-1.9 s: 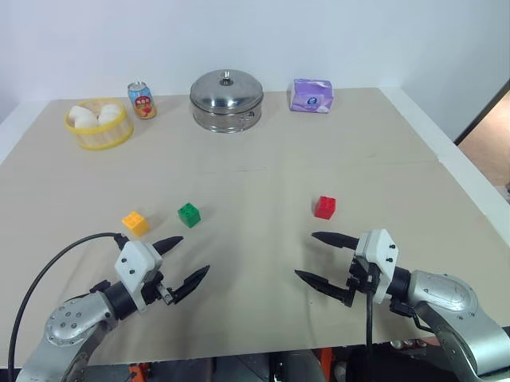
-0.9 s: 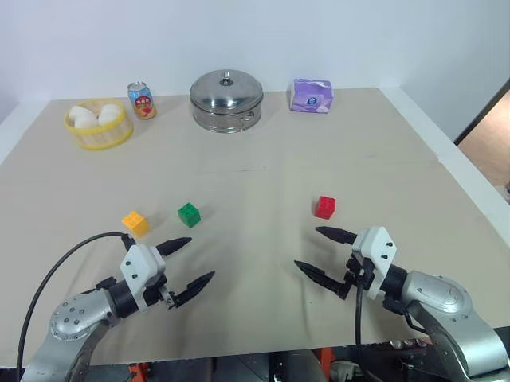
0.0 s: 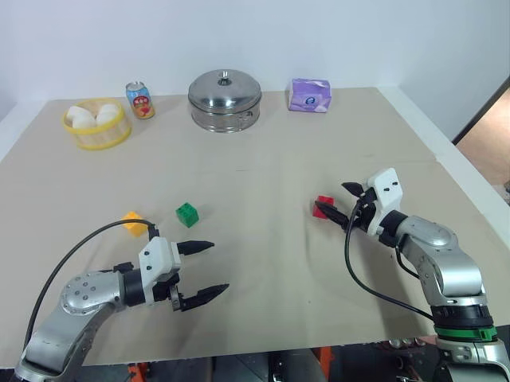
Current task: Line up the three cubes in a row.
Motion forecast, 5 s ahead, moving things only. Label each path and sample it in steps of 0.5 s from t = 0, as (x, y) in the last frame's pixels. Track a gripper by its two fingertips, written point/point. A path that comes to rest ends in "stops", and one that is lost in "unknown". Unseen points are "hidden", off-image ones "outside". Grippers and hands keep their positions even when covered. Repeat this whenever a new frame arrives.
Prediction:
red cube: (324, 207) (322, 206) (321, 206) (320, 204) (318, 202) (285, 213) (269, 225) (264, 232) (262, 237) stops
left gripper: (215, 244)/(229, 284) (215, 244)/(230, 284) (215, 244)/(231, 283) (215, 244)/(231, 283) (215, 244)/(232, 283) (193, 249)/(213, 284) (181, 248)/(205, 282) (183, 245)/(207, 279) (186, 245)/(209, 279) (188, 244)/(211, 278) (171, 232)/(198, 260)
right gripper: (341, 184)/(314, 201) (335, 189)/(311, 206) (329, 195)/(308, 210) (324, 201)/(306, 211) (322, 199)/(305, 209) (288, 207)/(273, 223) (271, 218)/(258, 235) (267, 225)/(253, 242) (264, 230)/(250, 247) (262, 227)/(247, 254) (260, 210)/(251, 250)

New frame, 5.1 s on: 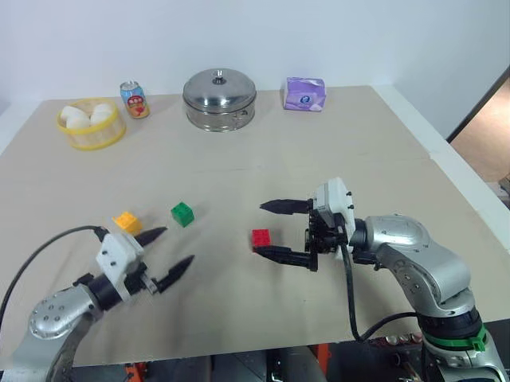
green cube: (182, 215) (182, 215) (182, 215) (182, 215) (182, 215) (190, 224) (200, 236) (208, 235) (216, 243) stops
left gripper: (167, 228)/(194, 255) (155, 207)/(186, 225) (167, 206)/(195, 222) (172, 206)/(196, 221) (176, 205)/(198, 220) (187, 216)/(203, 228) (198, 227)/(211, 241) (206, 225)/(216, 241) (215, 232)/(224, 249) (218, 232)/(226, 256) (189, 210)/(204, 238)
right gripper: (260, 206)/(253, 249) (250, 213)/(248, 262) (252, 208)/(248, 255) (253, 205)/(247, 252) (253, 205)/(247, 250) (256, 207)/(250, 252) (260, 210)/(253, 254) (262, 213)/(255, 256) stops

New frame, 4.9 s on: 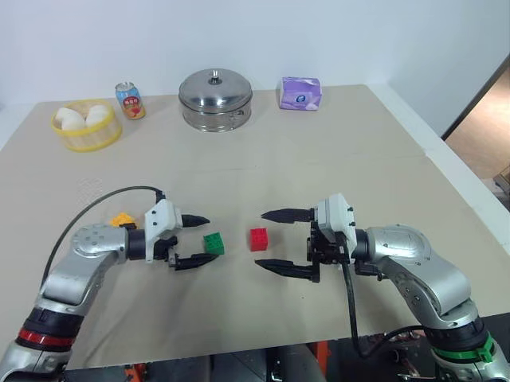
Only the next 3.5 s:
yellow cube: (124, 224) (125, 224) (125, 224) (123, 224) (135, 232) (155, 248) (163, 250) (170, 251)
left gripper: (210, 221)/(219, 255) (130, 179)/(163, 193) (104, 203)/(138, 208) (114, 213)/(142, 218) (139, 223)/(156, 233) (168, 240)/(175, 255) (176, 241)/(181, 258) (184, 243)/(188, 262)

